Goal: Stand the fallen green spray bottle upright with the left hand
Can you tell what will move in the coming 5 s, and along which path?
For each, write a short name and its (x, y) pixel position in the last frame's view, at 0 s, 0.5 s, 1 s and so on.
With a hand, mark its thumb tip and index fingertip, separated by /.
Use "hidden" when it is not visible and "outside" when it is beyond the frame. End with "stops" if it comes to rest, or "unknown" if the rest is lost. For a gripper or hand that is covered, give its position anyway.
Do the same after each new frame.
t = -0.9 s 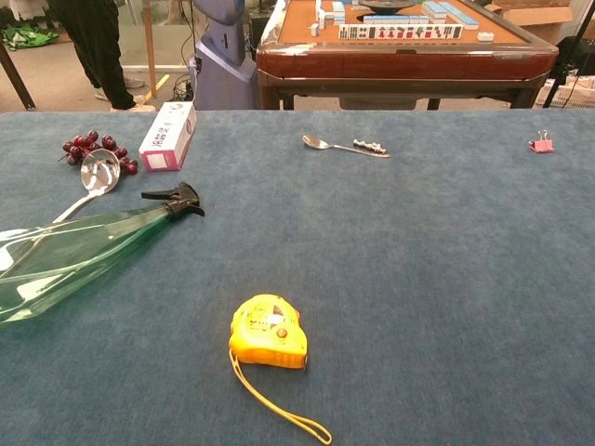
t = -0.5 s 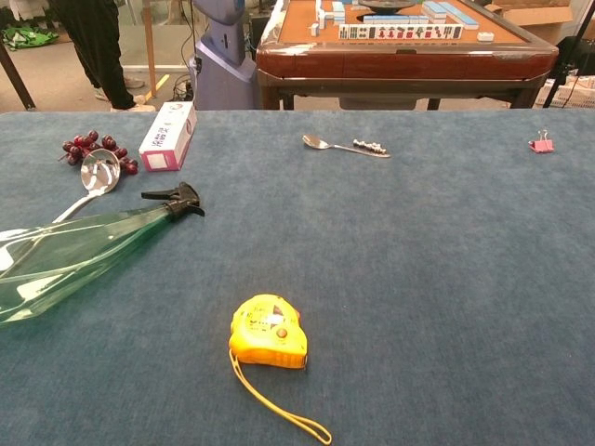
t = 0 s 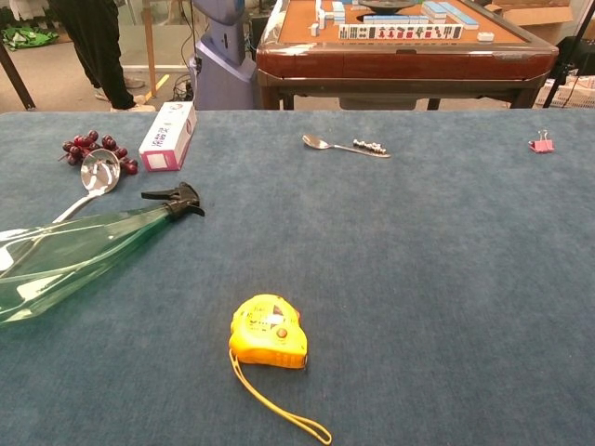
green spray bottle: (78, 253) (78, 253) (78, 253) (78, 253) (77, 248) (73, 232) (68, 219) stops
left robot hand: outside outside (0, 258)/(49, 146) (13, 281)/(88, 168) (35, 291)/(107, 186) (16, 277)/(81, 183) (4, 256)/(61, 172) (49, 231)/(109, 163) (86, 233)/(133, 171) (102, 236)/(139, 179) (97, 237)/(130, 187)

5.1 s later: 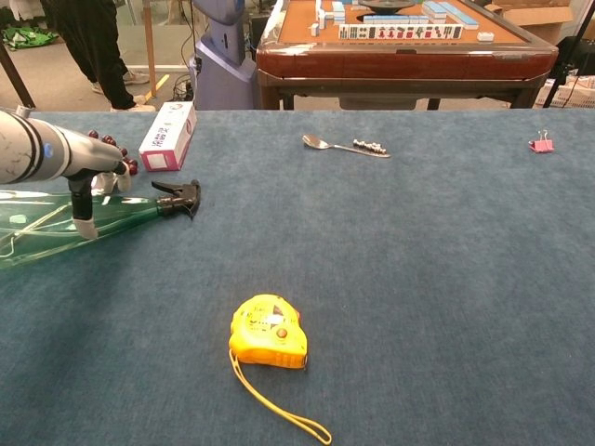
green spray bottle: (68, 220) (68, 220) (71, 222) (72, 218) (81, 182) (116, 140) (170, 127) (190, 116) (183, 129) (173, 132) (165, 136)
left robot hand: (94, 237)/(125, 189) (101, 240)/(125, 195) (113, 241)/(131, 199) (116, 235)/(134, 195) (124, 190)/(137, 145) (155, 124)/(153, 66) (191, 99)/(171, 51) (202, 84)/(174, 42) (192, 101)/(164, 57) (165, 106)/(146, 63) (131, 105)/(130, 71)

